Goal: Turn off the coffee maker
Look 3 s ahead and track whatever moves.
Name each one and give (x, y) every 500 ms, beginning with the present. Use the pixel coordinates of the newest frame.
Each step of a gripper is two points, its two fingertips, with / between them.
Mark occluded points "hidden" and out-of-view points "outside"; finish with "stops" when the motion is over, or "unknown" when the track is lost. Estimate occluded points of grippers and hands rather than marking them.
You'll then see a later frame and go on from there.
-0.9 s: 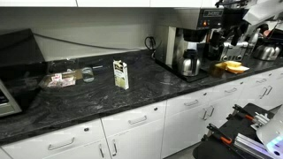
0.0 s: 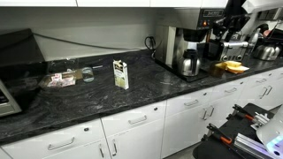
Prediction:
black robot gripper: (216, 41)/(227, 41) (214, 36)/(223, 36) (213, 31)/(218, 31) (211, 26)/(214, 27) (209, 26)/(212, 26) (208, 25)/(210, 26) (207, 25)/(209, 26)

